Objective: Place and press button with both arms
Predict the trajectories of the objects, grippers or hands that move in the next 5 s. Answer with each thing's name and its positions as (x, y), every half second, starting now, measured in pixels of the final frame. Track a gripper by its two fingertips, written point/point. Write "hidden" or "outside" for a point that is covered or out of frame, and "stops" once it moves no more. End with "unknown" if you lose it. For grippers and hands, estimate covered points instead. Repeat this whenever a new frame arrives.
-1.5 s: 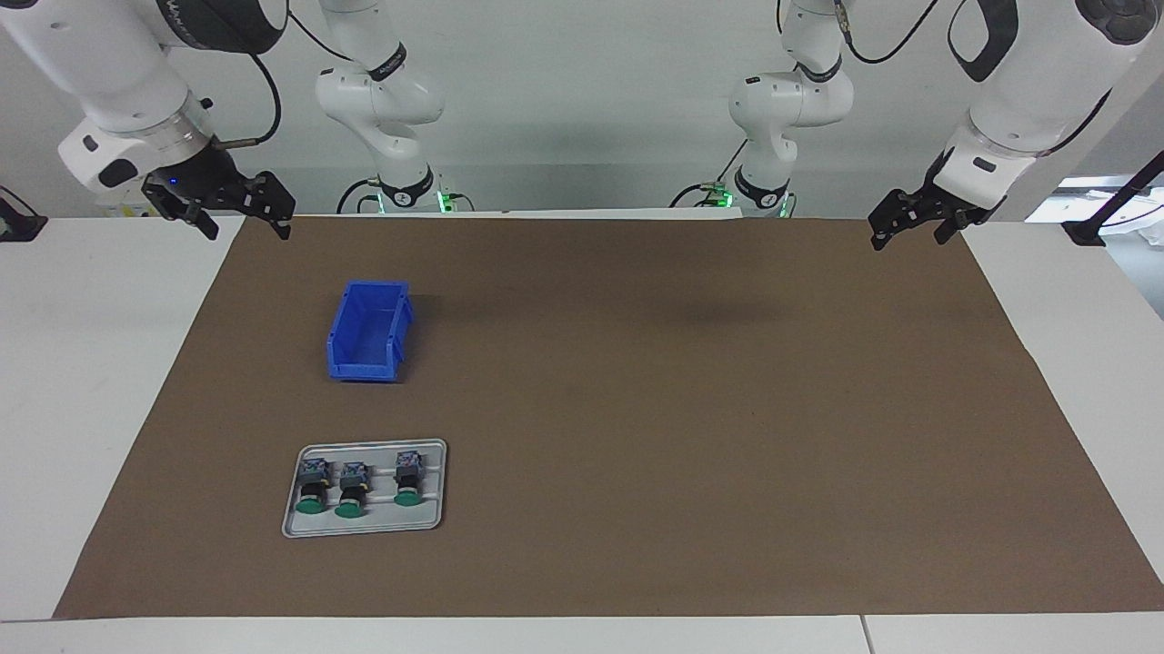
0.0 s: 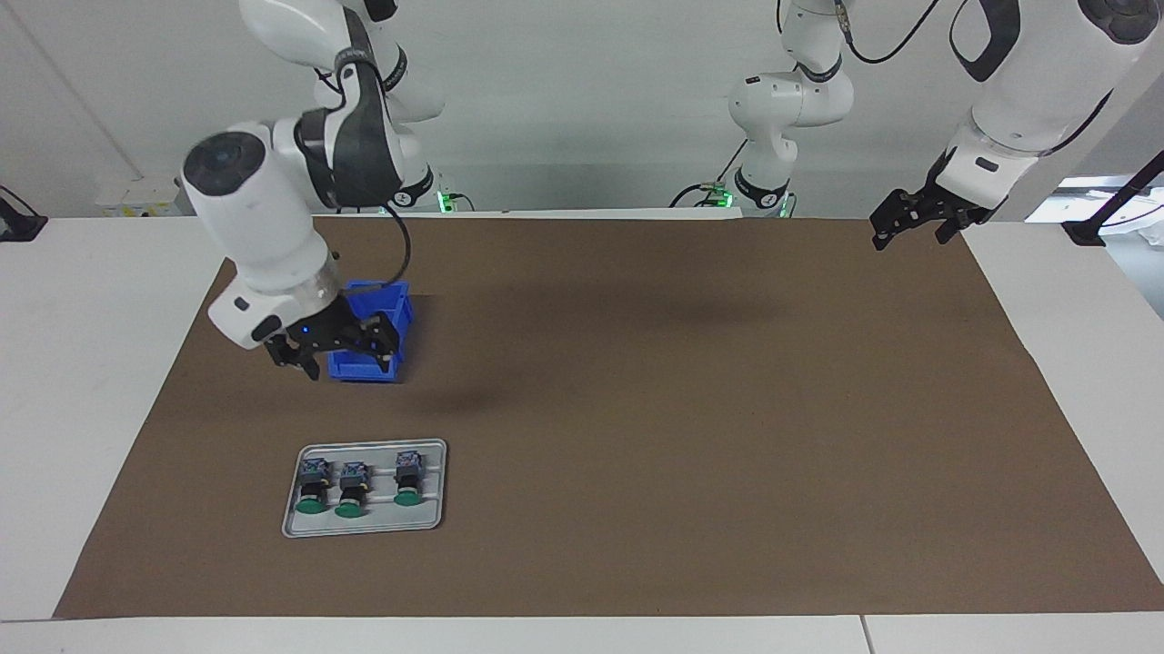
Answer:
green push button: (407, 478) (407, 479) (407, 479) (415, 466) (481, 411) (582, 350) (618, 344) (622, 355) stops
robot's left gripper: (882, 244)/(940, 237) (882, 244)/(940, 237) (881, 244)/(938, 237) (881, 244)/(938, 237) (880, 244)/(938, 237) (879, 244)/(936, 237) (879, 243)/(936, 236) (879, 243)/(936, 236) (878, 245)/(934, 235) (846, 257)/(891, 232) (763, 296)/(790, 257)
robot's right gripper: (320, 379)/(384, 372) (356, 462)/(413, 455) (378, 472)/(426, 466) (392, 465)/(416, 462) (468, 389)/(492, 392) (584, 327)/(603, 338) (631, 345)/(637, 362) (631, 353)/(634, 373) (584, 330)/(593, 374) (412, 280)/(448, 320) (242, 209)/(303, 223)

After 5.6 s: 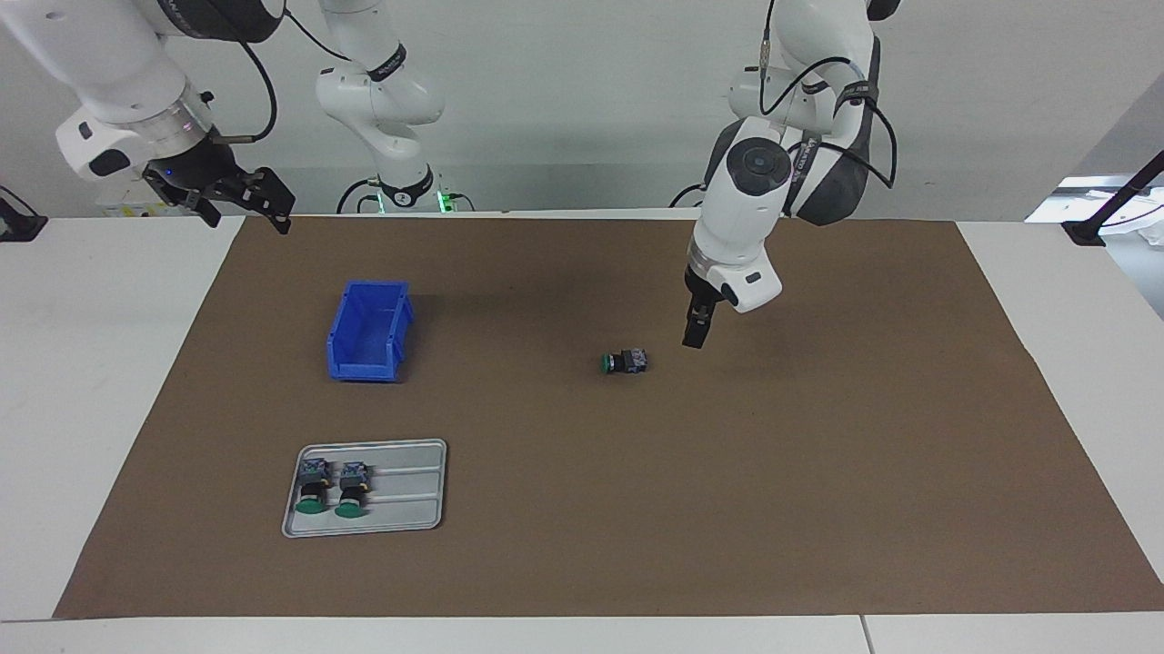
robot's left gripper: (690, 344)/(698, 299) (643, 364)/(645, 319) (626, 378)/(624, 335) (618, 385)/(615, 343) (619, 386)/(616, 346) (617, 381)/(615, 355) (616, 377)/(615, 362) (637, 378)/(634, 363) (634, 376)/(631, 361) (636, 389)/(632, 373) (639, 388)/(635, 372)

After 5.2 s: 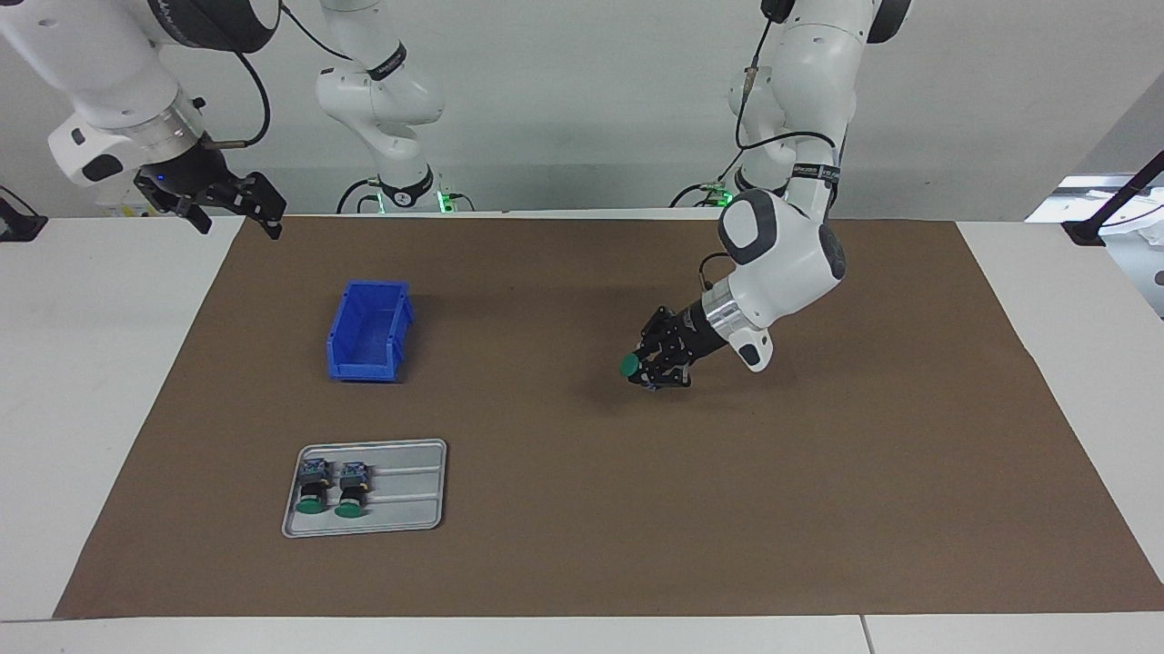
green push button: (646, 371) (652, 368) (648, 366) (637, 365) (636, 368) (635, 369) (627, 365) stops

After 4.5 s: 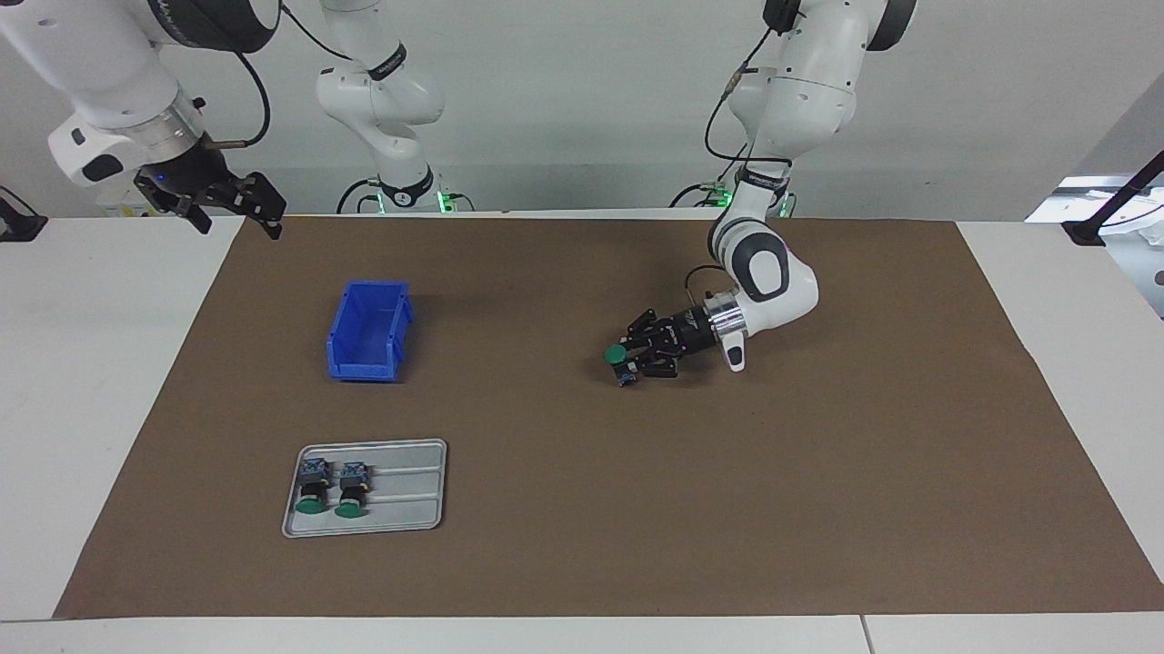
robot's left gripper: (617, 370)/(613, 356) (617, 370)/(612, 356) (618, 371)/(613, 357) (632, 384)/(618, 348) (639, 387)/(623, 349) (645, 382)/(627, 344) (657, 363)/(641, 327) (687, 352)/(675, 316) (692, 340)/(696, 308) (702, 335)/(724, 308) (679, 325)/(715, 306)

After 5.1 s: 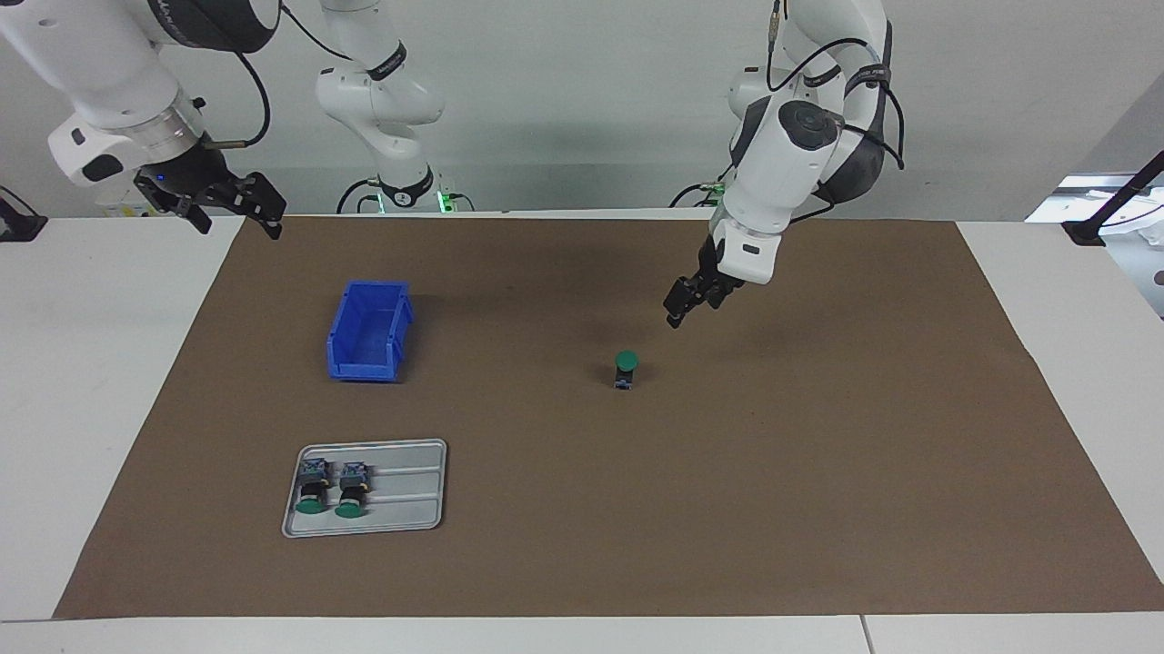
robot's left gripper: (675, 324)/(712, 306) (655, 340)/(689, 327) (638, 348)/(646, 346) (630, 360)/(636, 359) (632, 363)/(633, 363) (632, 367)/(632, 367) (631, 367)/(631, 367) (636, 365)/(653, 360) (692, 353)/(738, 339) (801, 322)/(853, 315) (847, 275)/(900, 270)
robot's right gripper: (209, 227)/(274, 233) (209, 227)/(274, 233) (209, 227)/(274, 233) (209, 227)/(274, 233) (209, 227)/(274, 233) (209, 227)/(274, 233) (209, 227)/(274, 233) (209, 227)/(274, 233) (208, 227)/(273, 233) (256, 238)/(324, 237) (493, 267)/(556, 270)

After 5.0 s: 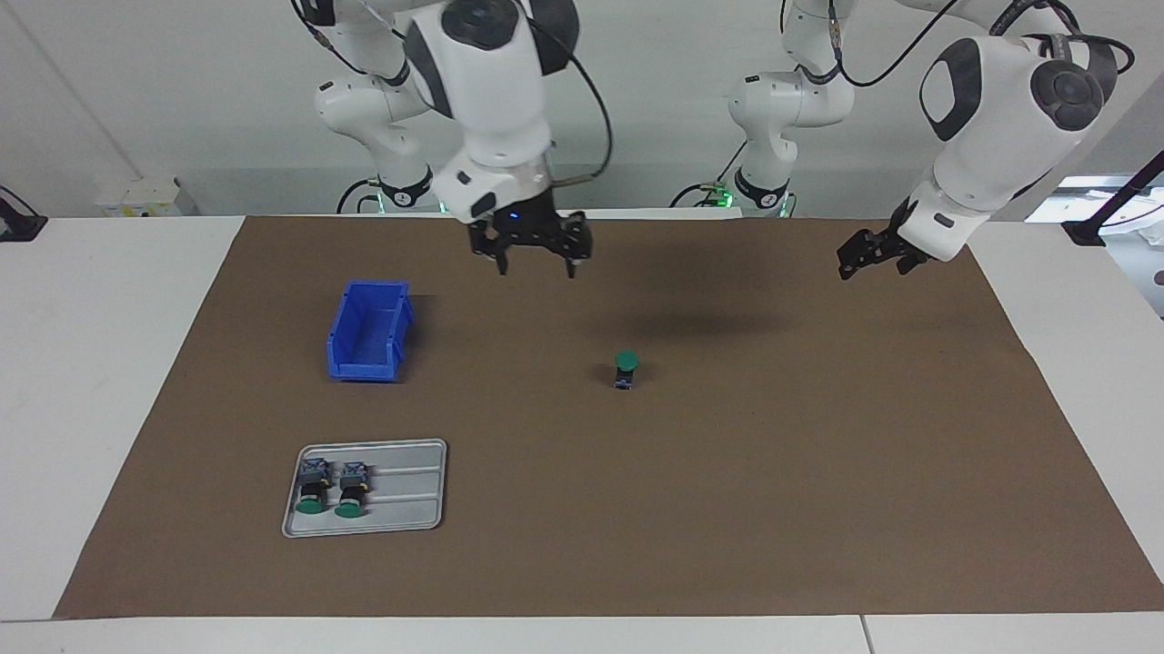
green push button: (626, 371) (626, 371) (626, 371) (626, 371) (602, 368) (509, 361) (415, 314) (351, 311) (357, 321) hidden hidden
robot's left gripper: (847, 273)/(901, 267) (865, 248)/(918, 241) (879, 246)/(933, 238) (888, 246)/(945, 237) (888, 246)/(945, 237) (885, 246)/(942, 238) stops
robot's right gripper: (510, 272)/(572, 276) (617, 345)/(670, 351) (603, 357)/(652, 365) (601, 365)/(643, 372) (606, 367)/(624, 370) (505, 364)/(525, 365) (397, 305)/(417, 303) (345, 312)/(363, 310) (351, 321)/(369, 319) (342, 324)/(378, 319) (324, 311)/(373, 304)

